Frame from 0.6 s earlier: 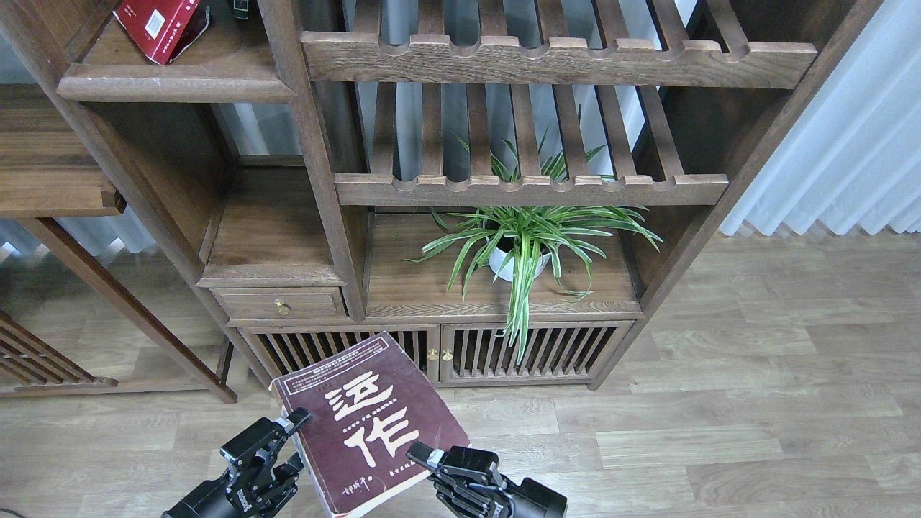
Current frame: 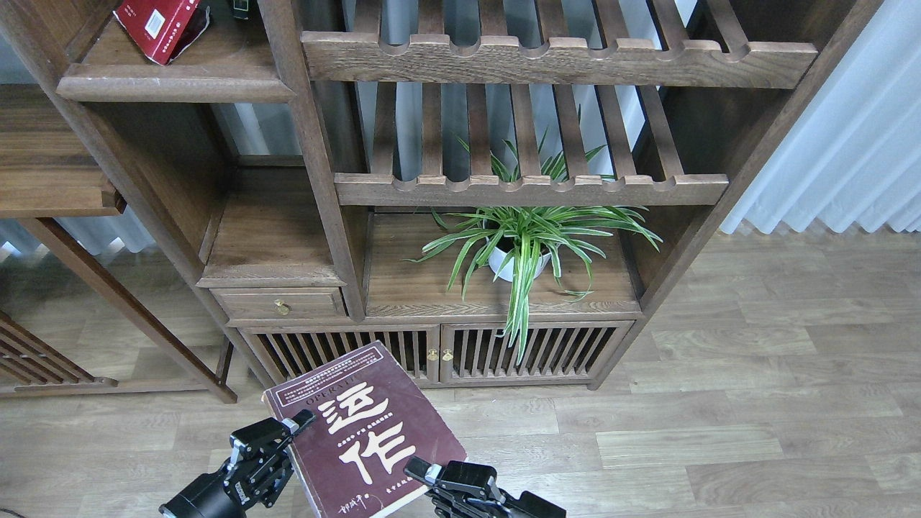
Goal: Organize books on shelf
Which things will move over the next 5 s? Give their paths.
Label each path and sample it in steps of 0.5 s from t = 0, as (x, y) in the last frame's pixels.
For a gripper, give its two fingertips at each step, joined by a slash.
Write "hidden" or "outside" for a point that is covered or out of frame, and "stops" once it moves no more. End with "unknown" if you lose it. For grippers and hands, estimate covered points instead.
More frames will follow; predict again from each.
maroon book with white characters: (360, 430) (246, 278) (132, 126) (61, 48) (37, 5) (79, 0) (141, 6) (166, 14) (183, 22) stops
small red book: (160, 17) (160, 17) (160, 17) (160, 17) (160, 17) (160, 17) (160, 17) hidden (112, 36) stops
robot's left gripper: (323, 416)/(326, 418) (253, 331)/(254, 331) (51, 66)/(52, 67) outside outside outside outside outside outside outside (129, 34)/(175, 123)
robot's right gripper: (410, 457)/(402, 470) (438, 427)/(401, 486) (444, 435)/(409, 494) (439, 430)/(404, 488) (434, 423)/(398, 480) (423, 412)/(386, 469) (415, 398)/(375, 454) (410, 400)/(369, 455) (411, 402)/(371, 457) (429, 377)/(385, 425) (447, 333)/(400, 374)

